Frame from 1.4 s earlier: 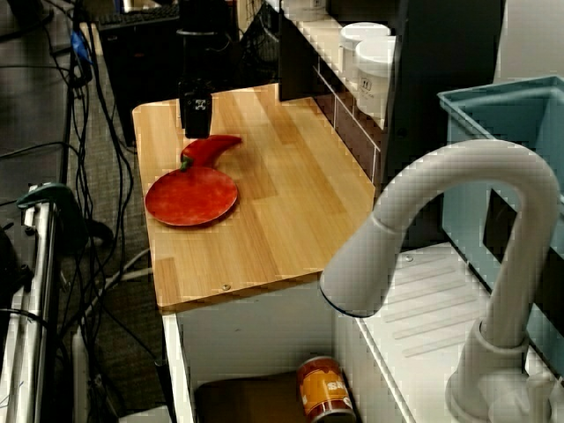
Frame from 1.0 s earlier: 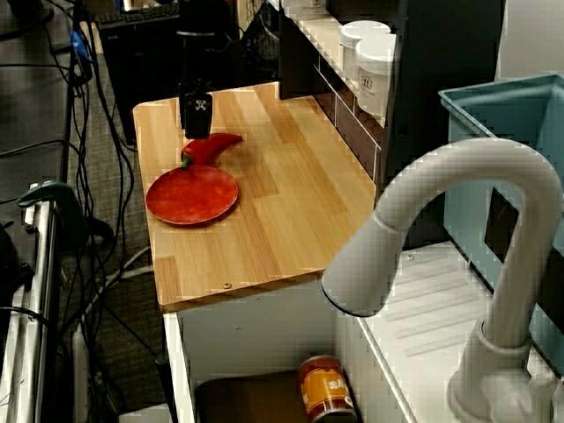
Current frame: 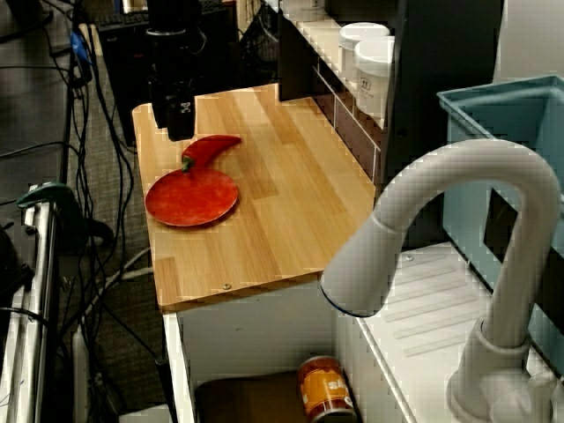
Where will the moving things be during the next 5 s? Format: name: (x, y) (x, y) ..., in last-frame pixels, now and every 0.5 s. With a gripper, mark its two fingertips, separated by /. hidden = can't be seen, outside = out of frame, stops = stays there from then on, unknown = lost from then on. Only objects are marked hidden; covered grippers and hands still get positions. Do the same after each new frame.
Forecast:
red chili pepper: (208, 149) (206, 150) (204, 150) (199, 148) (187, 135) (176, 130) (171, 152) (196, 192) (189, 175) (196, 188) (197, 190)
black robot gripper: (182, 138)/(164, 125) (191, 145)/(169, 134) (200, 151)/(174, 143) (206, 154)/(178, 147) (198, 141)/(177, 133) (190, 136)/(177, 126) (184, 161)/(175, 148) (208, 196)/(198, 179) (196, 160)/(184, 146) (190, 76)/(176, 67) (183, 57)/(176, 49)

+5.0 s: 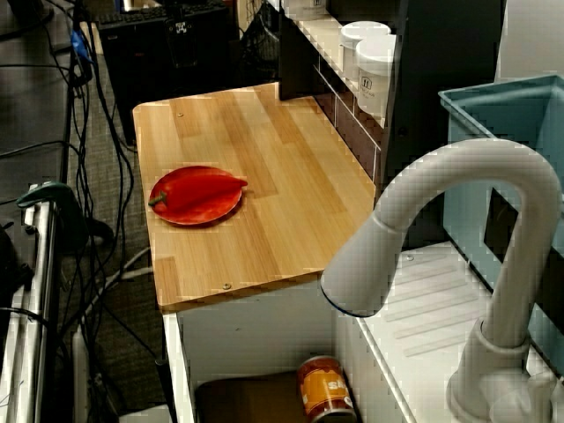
red chili pepper: (197, 190) (197, 190) (197, 190) (196, 190) (194, 190) (192, 188) (192, 183) (189, 113) (188, 87) (186, 114) (189, 135)
black robot gripper: (183, 57)/(176, 49) (176, 90)/(178, 77) (168, 122)/(179, 104) (168, 152)/(180, 131) (173, 181)/(179, 159) (178, 203)/(179, 182) (183, 197)/(182, 182) (180, 127)/(179, 116) (178, 100)/(178, 90) (178, 124)/(177, 113) (186, 129)/(182, 117)

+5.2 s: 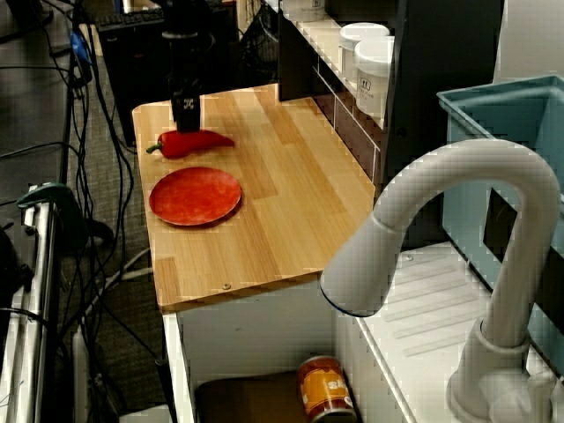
red chili pepper: (190, 143) (190, 143) (190, 143) (191, 144) (192, 147) (192, 138) (188, 148) (190, 180) (189, 188) stops
black robot gripper: (189, 131)/(184, 119) (185, 136)/(181, 122) (181, 141)/(177, 126) (176, 150)/(174, 135) (172, 162)/(173, 149) (170, 151)/(173, 139) (163, 161)/(172, 147) (163, 190)/(176, 173) (161, 193)/(176, 172) (163, 197)/(181, 173) (166, 200)/(185, 175)

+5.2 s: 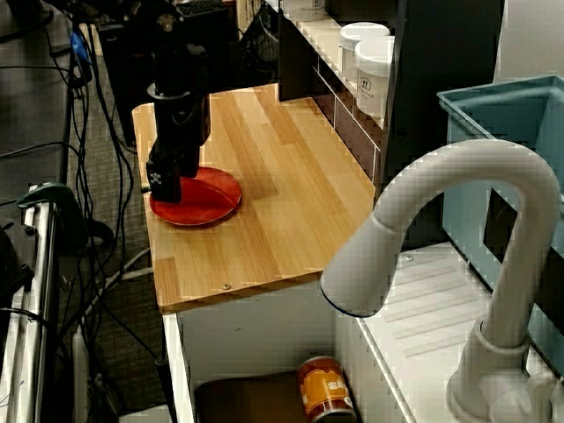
red chili pepper: (189, 188) (188, 187) (182, 182) (190, 130) (193, 88) (195, 118) (189, 138) (185, 145) stops
black robot gripper: (167, 201)/(187, 175) (165, 210)/(182, 179) (161, 195)/(173, 177) (173, 144)/(177, 130) (181, 102)/(181, 92) (182, 129)/(182, 116) (182, 138)/(182, 124) (174, 120)/(176, 108) (165, 93)/(170, 82) (163, 117)/(177, 105) (166, 138)/(180, 124)

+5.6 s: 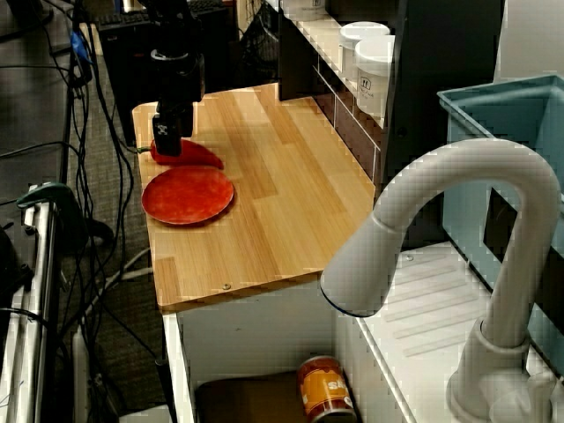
red chili pepper: (182, 153) (183, 137) (184, 121) (191, 120) (202, 129) (218, 142) (237, 158) (244, 168) (248, 180) (243, 183) (241, 187)
black robot gripper: (169, 154)/(182, 136) (170, 138)/(179, 124) (171, 123)/(176, 112) (176, 122)/(183, 113) (186, 133)/(197, 122) (200, 146)/(216, 134) (218, 161)/(241, 148) (224, 169)/(251, 157) (228, 180)/(257, 168) (211, 178)/(248, 162) (202, 164)/(238, 147)

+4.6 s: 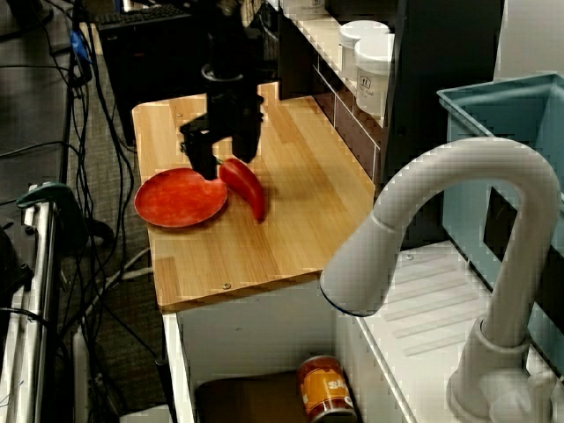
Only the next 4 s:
red chili pepper: (242, 184) (241, 187) (241, 188) (243, 187) (246, 185) (252, 176) (253, 168) (212, 150) (178, 152)
black robot gripper: (208, 178)/(246, 160) (200, 160)/(236, 144) (213, 160)/(248, 141) (223, 181)/(259, 162) (229, 191)/(262, 172) (235, 183)/(262, 167) (234, 177)/(259, 162) (197, 159)/(220, 145) (166, 160)/(188, 145)

